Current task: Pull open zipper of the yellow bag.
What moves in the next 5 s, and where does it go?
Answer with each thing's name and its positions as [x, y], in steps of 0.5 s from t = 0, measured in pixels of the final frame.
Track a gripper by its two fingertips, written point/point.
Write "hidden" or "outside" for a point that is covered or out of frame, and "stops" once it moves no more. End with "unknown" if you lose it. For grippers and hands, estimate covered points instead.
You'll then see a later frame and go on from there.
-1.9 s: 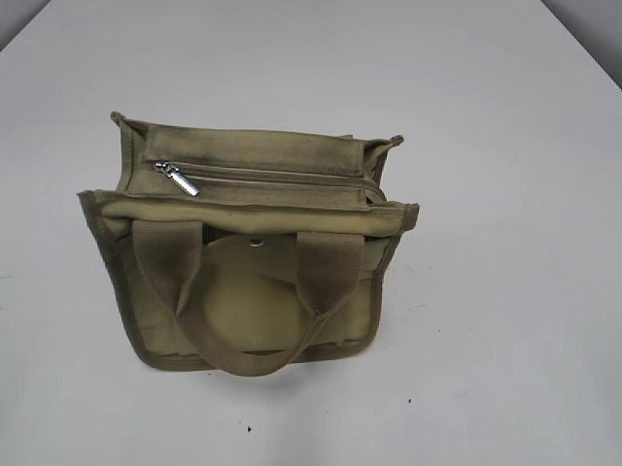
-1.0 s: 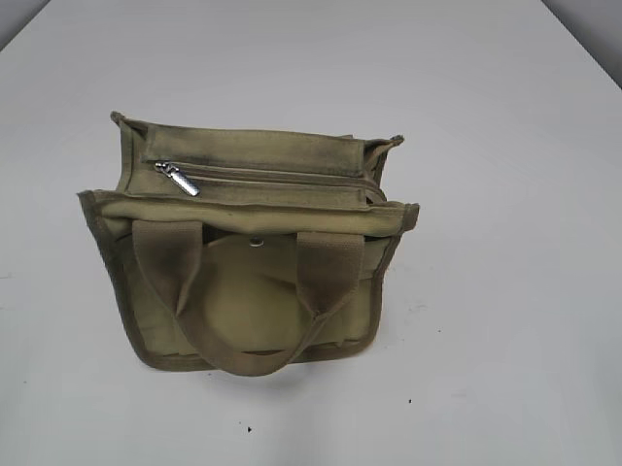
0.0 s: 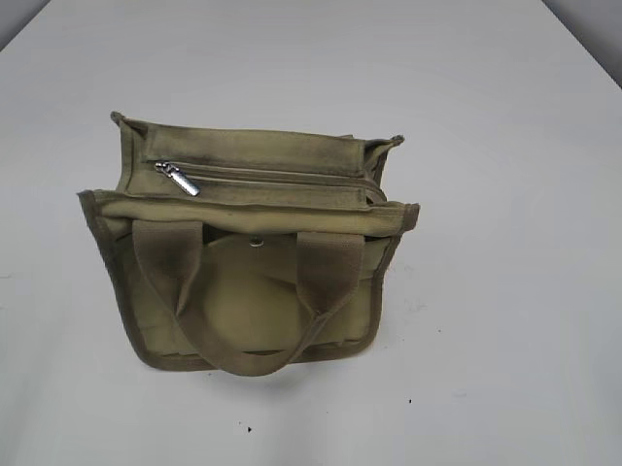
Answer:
robot's left gripper: outside outside [42, 184]/[67, 157] [104, 160]/[127, 133] [129, 150]/[150, 122] [176, 150]/[196, 128] [185, 139]/[186, 138] stops
robot's right gripper: outside outside [595, 205]/outside [430, 184]/[454, 153] [374, 196]/[396, 166] [367, 181]/[388, 151] [303, 167]/[319, 132] [200, 172]/[220, 136] [189, 159]/[214, 129] [168, 168]/[196, 136] [164, 179]/[192, 148]

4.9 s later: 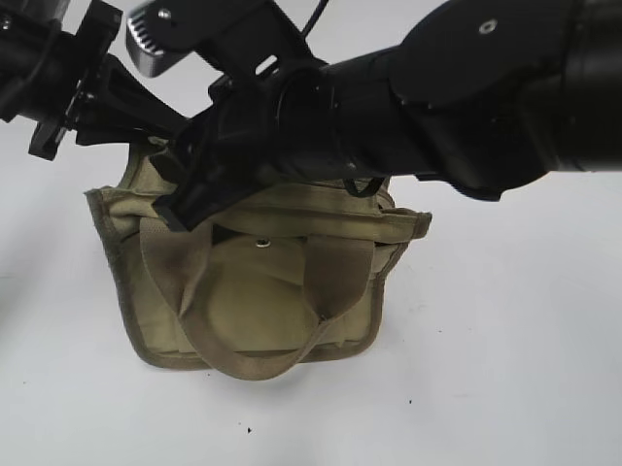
silver zipper pull: hidden [185, 169] [186, 171] [188, 170] [196, 170] [203, 171] [203, 171] [201, 172] [201, 172] [211, 174] [256, 184]
robot's right gripper: [162, 168]/[190, 136] [177, 176]/[194, 155] [188, 194]/[203, 173] [198, 185]/[198, 185] [264, 129]/[264, 129] [291, 168]/[291, 167] [214, 182]/[229, 150] [185, 183]/[201, 150] [214, 180]/[221, 165] [224, 182]/[224, 182] [334, 194]/[334, 193]

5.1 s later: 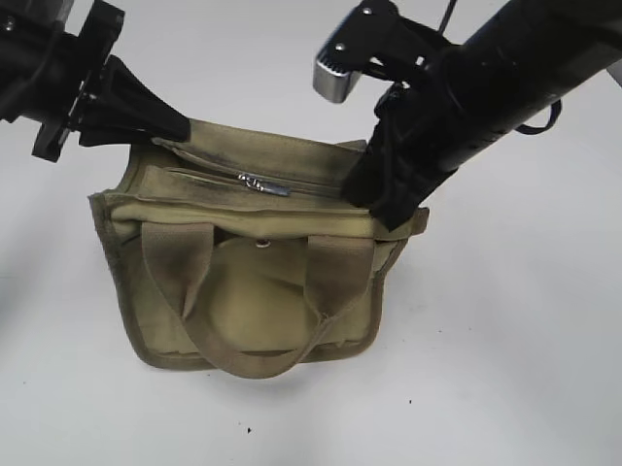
silver zipper pull: [264, 185] [264, 185] [263, 186] [264, 187] [295, 188] [392, 195] [427, 208] hidden hidden hidden hidden
robot's left gripper: [192, 139]/[193, 139] [192, 139]/[193, 139] [192, 139]/[192, 139] [192, 140]/[192, 140] [193, 140]/[193, 139] [194, 138]/[194, 138] [186, 142]/[190, 136] [60, 105]/[87, 95] outside stops
robot's right gripper: [352, 196]/[352, 196] [274, 177]/[278, 163] [264, 196]/[270, 169] [270, 203]/[271, 188] [298, 192]/[298, 192] [424, 208]/[425, 207] [439, 212]/[453, 198] [543, 256]/[590, 230] outside outside outside

